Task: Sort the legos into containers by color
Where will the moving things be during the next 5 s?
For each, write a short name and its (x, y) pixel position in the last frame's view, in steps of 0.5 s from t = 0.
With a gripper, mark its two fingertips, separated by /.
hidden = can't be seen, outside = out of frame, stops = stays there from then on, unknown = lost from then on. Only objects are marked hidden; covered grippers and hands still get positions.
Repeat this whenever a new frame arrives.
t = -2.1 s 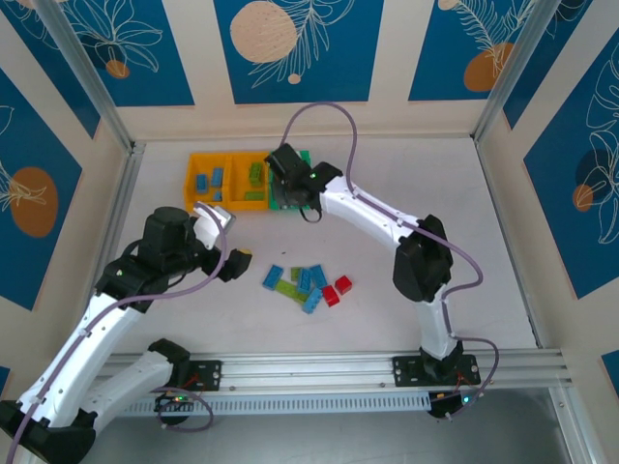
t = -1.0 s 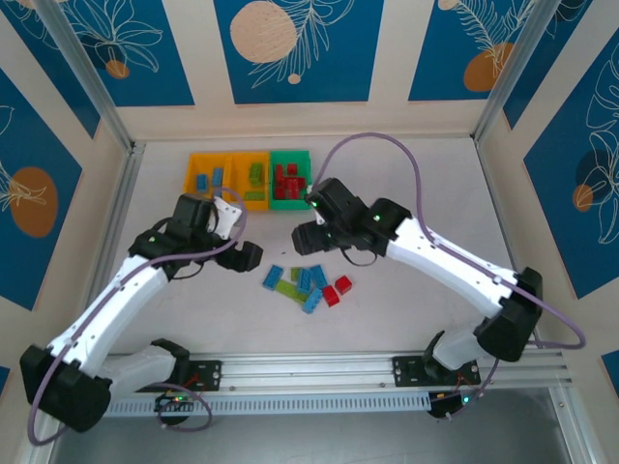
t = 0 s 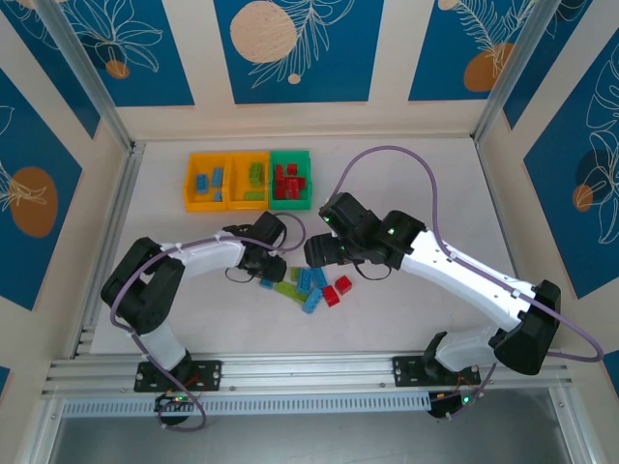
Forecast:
blue lego brick: (270, 276) (253, 246) (219, 192) (211, 187) hidden (211, 187) stops
red square lego brick: (343, 284) (343, 284) (343, 284) (343, 284) (343, 284) (343, 284) hidden hidden hidden (296, 172) (296, 171)
robot's left gripper: (267, 272)/(279, 275) (250, 239)/(259, 240) (199, 175)/(210, 172) (198, 168)/(215, 164) (220, 191)/(239, 198) (230, 226)/(247, 238) (230, 228)/(252, 248) (223, 227)/(250, 249) (216, 229)/(245, 250) (217, 230)/(246, 249) (243, 236)/(272, 245)
robot's right gripper: (313, 253)/(341, 247) (316, 253)/(345, 247) (318, 251)/(347, 245) (323, 248)/(352, 242) (313, 267)/(341, 261) (337, 290)/(359, 285) (338, 284)/(349, 282) (314, 232)/(325, 230) (281, 169)/(298, 168) (290, 174)/(315, 169) (331, 257)/(364, 248)

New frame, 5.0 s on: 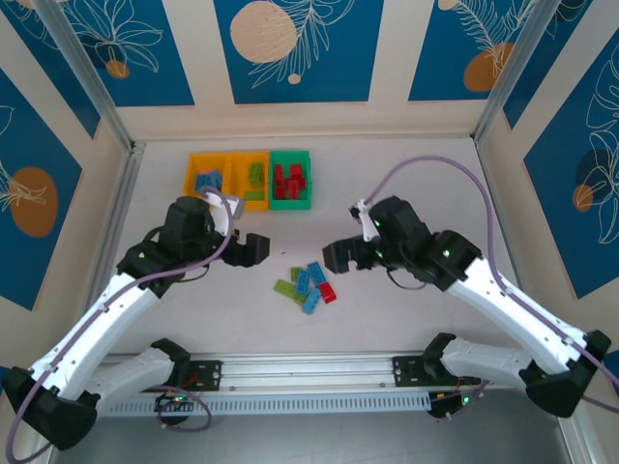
small green lego brick: (297, 275) (297, 275) hidden hidden hidden hidden hidden hidden (253, 165) stops
blue lego brick: (303, 281) (303, 281) (310, 281) (317, 280) stops
blue lego brick: (316, 274) (316, 274) (323, 272) (330, 270) (332, 270) (332, 270) (332, 270) (332, 270) (332, 270) hidden (332, 268)
robot's left gripper: (239, 233)/(268, 242) (264, 274)/(282, 278) (281, 269)/(302, 275) (289, 273)/(305, 278) (296, 265)/(302, 267) (255, 182)/(261, 182) (244, 167)/(259, 165) (263, 195)/(279, 207) (237, 231)/(254, 250) (235, 230)/(253, 252) (236, 230)/(259, 265)
robot's right gripper: (327, 253)/(360, 243) (335, 263)/(368, 258) (338, 263)/(372, 259) (345, 265)/(379, 262) (345, 266)/(379, 264) (346, 266)/(380, 265) (351, 270)/(385, 271) (333, 276)/(367, 276) (331, 293)/(353, 292) (337, 295)/(349, 294) (318, 231)/(328, 231)

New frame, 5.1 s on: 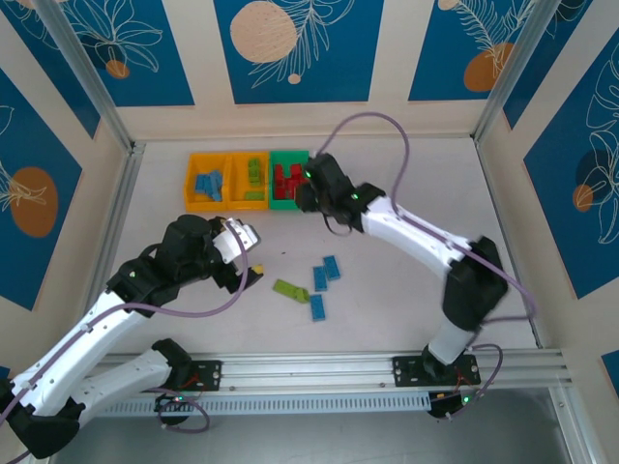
long green lego brick: (285, 288) (285, 288) hidden hidden hidden hidden hidden hidden (247, 190) stops
robot's left gripper: (235, 230)/(259, 265) (230, 228)/(255, 261) (211, 221)/(241, 251) (194, 220)/(228, 249) (195, 220)/(228, 249) (195, 220)/(228, 249) (197, 221)/(229, 250) (199, 220)/(231, 249) (241, 216)/(270, 231) (302, 264)/(322, 271) (310, 278)/(327, 285)
robot's right gripper: (303, 194)/(313, 194) (272, 163)/(292, 160) (282, 228)/(302, 215) (280, 295)/(295, 274) (282, 291)/(289, 282) (255, 213)/(263, 207) (237, 176)/(247, 171) (243, 186)/(260, 178) (322, 224)/(346, 219) (365, 266)/(400, 269) (368, 267)/(403, 272)

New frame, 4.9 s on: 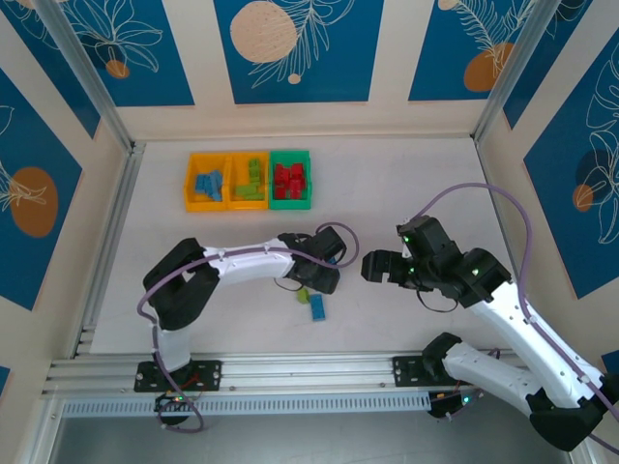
blue lego brick: (332, 268) (332, 268) (332, 268) (332, 268) (332, 268) (331, 268) (330, 268) (312, 266) (277, 242) (239, 213) (209, 189)
robot's left gripper: (309, 277)/(328, 284) (311, 280)/(319, 283) (252, 208)/(260, 207) (203, 170)/(217, 165) (216, 178)/(231, 171) (300, 256)/(325, 254) (319, 265)/(344, 265) (314, 270)/(323, 270) (221, 180)/(230, 178) (198, 164)/(216, 162) (222, 174)/(240, 175)
robot's right gripper: (368, 267)/(403, 271) (366, 268)/(400, 273) (345, 264)/(374, 269) (347, 268)/(375, 273) (354, 266)/(384, 274) (359, 268)/(389, 278) (366, 272)/(396, 283) (362, 275)/(391, 284) (360, 274)/(390, 284) (362, 275)/(391, 284) (344, 284)/(375, 289)

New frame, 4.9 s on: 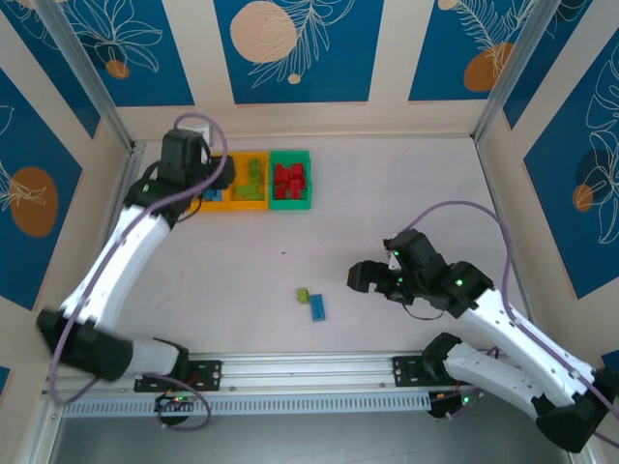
small green lego brick: (303, 295) (303, 295) (303, 295) hidden hidden hidden (241, 187) stops
blue lego brick: (317, 307) (317, 307) (317, 307) (318, 310) (318, 310) (318, 310) (318, 310) (318, 310) (318, 310) (315, 312) (276, 237)
robot's left gripper: (209, 166)/(227, 165) (230, 216)/(247, 227) (213, 230)/(233, 244) (207, 228)/(232, 244) (202, 226)/(236, 249) (228, 235)/(253, 267) (218, 229)/(247, 256) (232, 237)/(263, 245) (297, 291)/(330, 297) (313, 308)/(322, 310) (264, 218)/(273, 216)
robot's right gripper: (352, 279)/(381, 287) (313, 300)/(345, 297) (290, 294)/(311, 287) (302, 297)/(311, 294) (276, 220)/(283, 219) (243, 171)/(251, 169) (245, 165)/(263, 160) (322, 236)/(346, 226) (369, 279)/(397, 277) (372, 279)/(399, 280) (355, 268)/(381, 268)

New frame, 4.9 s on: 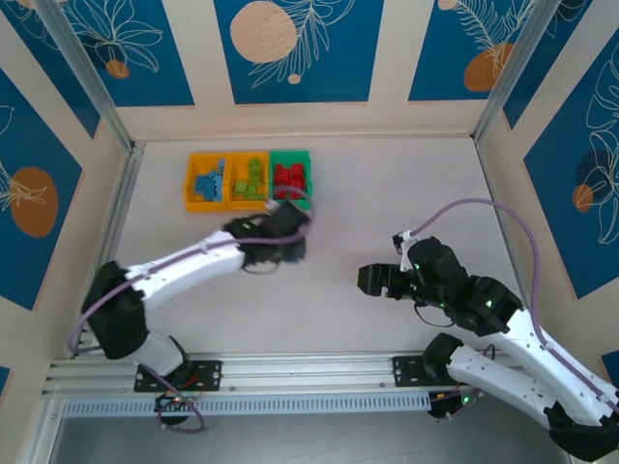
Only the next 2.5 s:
blue lego brick: (293, 253) (207, 174) (206, 177) stops
robot's left gripper: (289, 247)/(298, 247) (199, 160)/(207, 156) (190, 161)/(205, 155) (178, 206)/(198, 202) (172, 248)/(209, 246) (179, 228)/(213, 228)
robot's right gripper: (360, 274)/(386, 273) (349, 263)/(374, 263) (357, 260)/(383, 262) (400, 229)/(432, 237) (400, 220)/(433, 224) (395, 214)/(427, 216)

